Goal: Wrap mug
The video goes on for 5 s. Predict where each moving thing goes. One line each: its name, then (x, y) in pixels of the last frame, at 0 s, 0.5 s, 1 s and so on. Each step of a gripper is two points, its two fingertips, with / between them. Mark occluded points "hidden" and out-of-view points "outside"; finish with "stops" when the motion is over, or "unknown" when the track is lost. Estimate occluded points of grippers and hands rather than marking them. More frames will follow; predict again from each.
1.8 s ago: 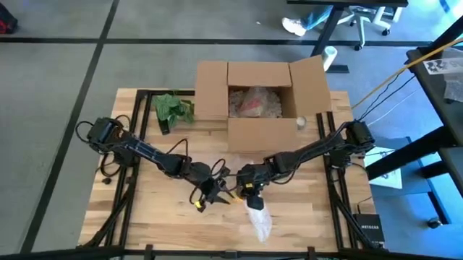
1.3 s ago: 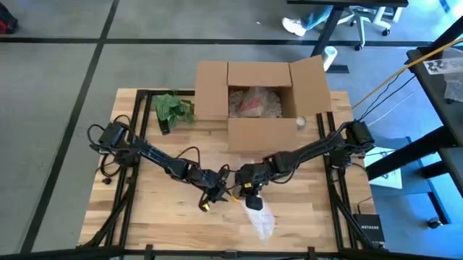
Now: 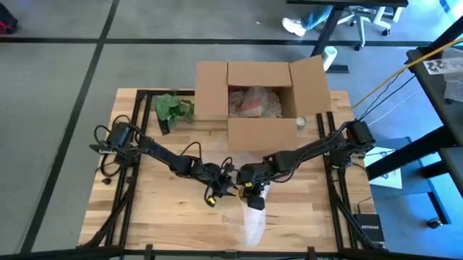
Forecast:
right gripper: (247, 198)/(247, 189) (247, 198)/(247, 188) (249, 197)/(249, 185) (252, 200)/(252, 188) (254, 213)/(254, 200) (252, 210)/(252, 200) (249, 202)/(250, 195) (251, 201)/(251, 194) (253, 206)/(254, 197) (256, 210)/(257, 201) (257, 211)/(258, 200)

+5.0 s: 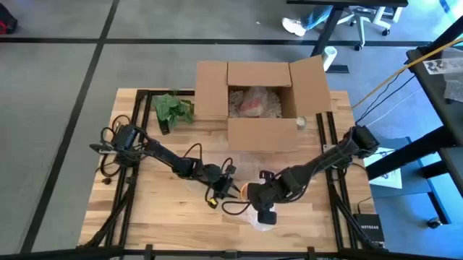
right gripper: (257, 211)/(258, 200) (252, 205)/(252, 197) (249, 201)/(250, 195) (251, 203)/(252, 196) (253, 205)/(254, 198) (255, 207)/(256, 199) (253, 202)/(253, 195) stops

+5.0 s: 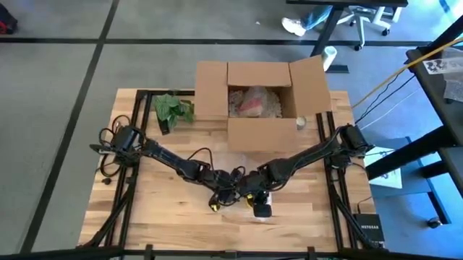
right gripper: (253, 201)/(253, 195) (251, 199)/(251, 189) (251, 199)/(251, 187) (257, 199)/(257, 186) (265, 220)/(265, 206) (260, 214)/(260, 201) (256, 207)/(256, 197) (253, 203)/(253, 196) (253, 199)/(253, 193) (254, 197)/(254, 190) (257, 198)/(257, 187)

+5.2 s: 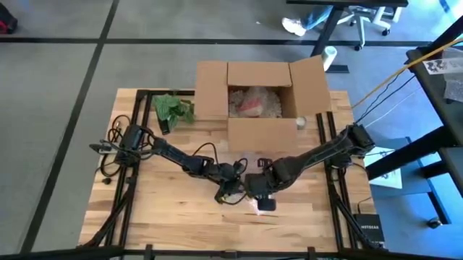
right gripper: (258, 198)/(258, 186) (256, 197)/(256, 186) (255, 197)/(255, 187) (254, 196)/(254, 187) (257, 201)/(257, 189) (257, 207)/(257, 195) (255, 204)/(255, 194) (254, 199)/(254, 193) (255, 198)/(255, 191) (256, 196)/(256, 189) (255, 193)/(255, 187)

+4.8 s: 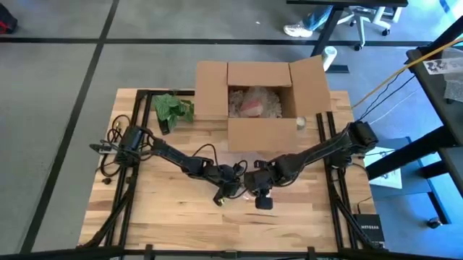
left gripper: (243, 193)/(247, 188) (236, 188)/(239, 181) (222, 182)/(226, 172) (210, 174)/(213, 163) (196, 167)/(198, 157) (194, 170)/(195, 160) (198, 179)/(200, 172) (207, 188)/(208, 183) (215, 190)/(216, 188) (218, 194)/(218, 193) (229, 202)/(230, 200)

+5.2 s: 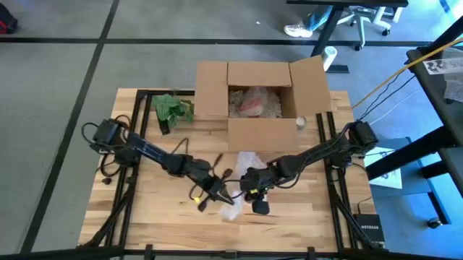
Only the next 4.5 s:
left gripper: (233, 205)/(234, 203) (237, 207)/(238, 205) (238, 208)/(239, 206) (238, 208)/(239, 206) (235, 208)/(237, 206) (232, 208)/(233, 206) (222, 213)/(224, 210) (220, 212)/(223, 209) (225, 208)/(228, 204) (229, 214)/(231, 212)
right gripper: (252, 195)/(252, 189) (253, 193)/(252, 186) (254, 192)/(252, 181) (250, 192)/(248, 180) (249, 193)/(248, 183) (252, 194)/(251, 186) (253, 195)/(252, 188) (251, 196)/(250, 189) stops

